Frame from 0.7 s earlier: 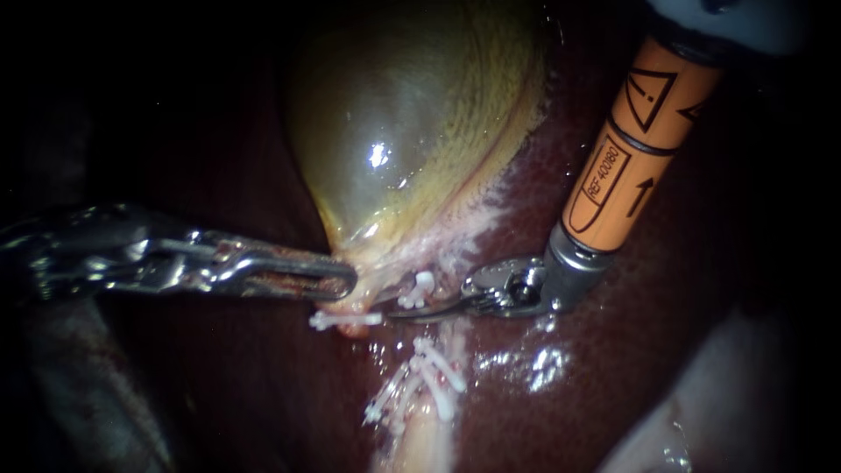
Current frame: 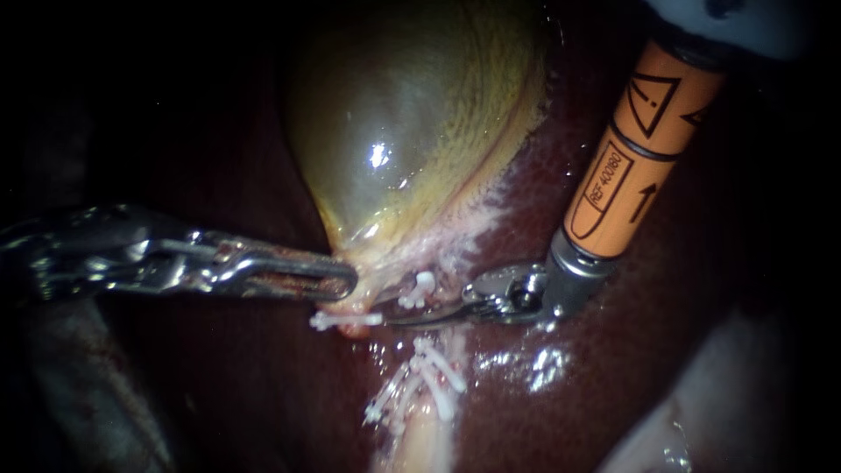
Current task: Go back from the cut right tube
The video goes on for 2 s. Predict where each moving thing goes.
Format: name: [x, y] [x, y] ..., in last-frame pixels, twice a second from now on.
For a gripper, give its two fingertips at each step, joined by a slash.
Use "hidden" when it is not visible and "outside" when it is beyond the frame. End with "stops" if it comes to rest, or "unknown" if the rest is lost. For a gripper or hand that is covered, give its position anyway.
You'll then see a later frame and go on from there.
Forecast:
green gallbladder: [405, 129] [405, 129] [406, 128] [414, 126] [423, 124]
left gripper (forceps): [355, 275]/[352, 286] [356, 275]/[353, 286] [358, 274]/[356, 286] [373, 276]/[370, 288] [392, 281]/[388, 293]
right gripper (scissors): [390, 319]/[388, 325] [397, 313]/[401, 353] [430, 309]/[442, 352] [482, 294]/[502, 343] [507, 285]/[535, 338]

